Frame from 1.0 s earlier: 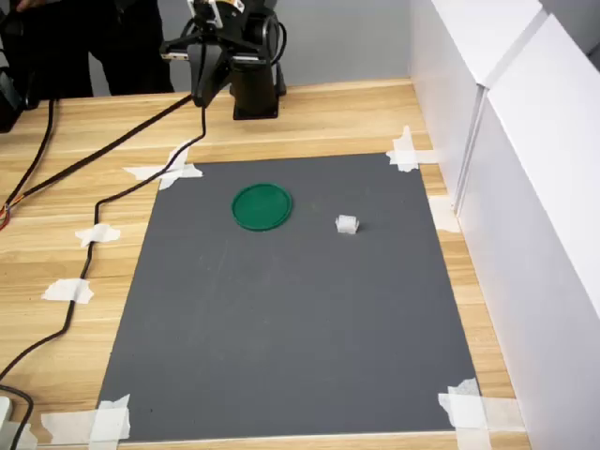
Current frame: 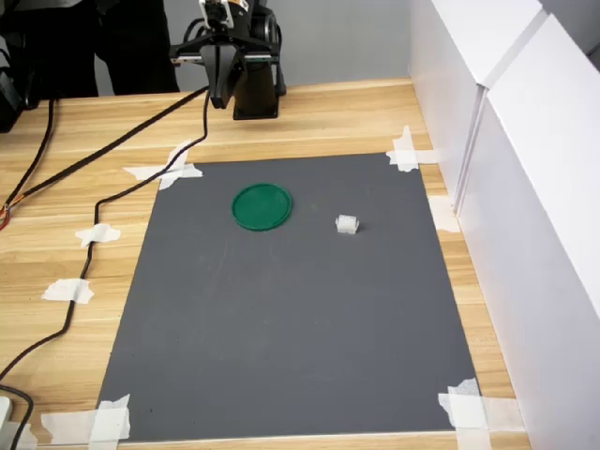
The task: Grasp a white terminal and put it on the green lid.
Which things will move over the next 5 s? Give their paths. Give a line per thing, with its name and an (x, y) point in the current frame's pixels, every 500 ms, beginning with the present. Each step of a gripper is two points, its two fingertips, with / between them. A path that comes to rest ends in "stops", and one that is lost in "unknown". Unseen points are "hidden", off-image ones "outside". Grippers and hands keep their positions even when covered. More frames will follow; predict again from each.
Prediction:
gripper: (223, 108)/(223, 108) (227, 93)/(227, 93) (232, 101)/(230, 101) (261, 119)/(208, 131) (318, 118)/(258, 138) (348, 179)/(294, 199) (352, 205)/(301, 224) (352, 211)/(301, 230) (352, 199)/(300, 219) (357, 187)/(304, 208) (371, 188)/(319, 209)

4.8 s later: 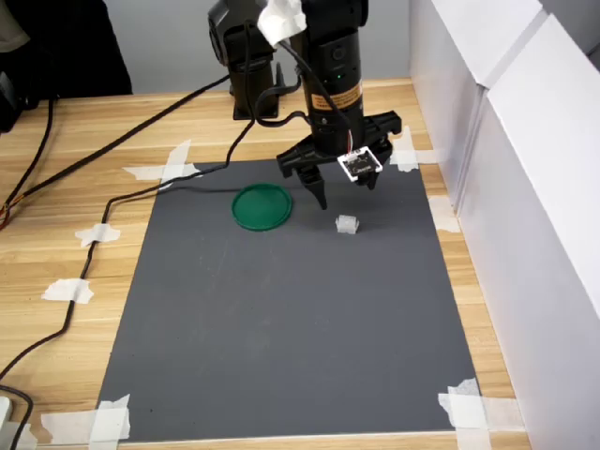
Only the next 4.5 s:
white terminal: (347, 224) (347, 224) (348, 223) (338, 196) (270, 180) (255, 184) (255, 192) stops
gripper: (371, 181)/(319, 202) (368, 209)/(319, 227) (366, 213)/(324, 230) (351, 198)/(332, 207) (261, 171)/(242, 177) (267, 185)/(249, 191) (276, 186)/(241, 198) (208, 137)/(203, 137) (210, 106)/(210, 106) (231, 109)/(231, 109)

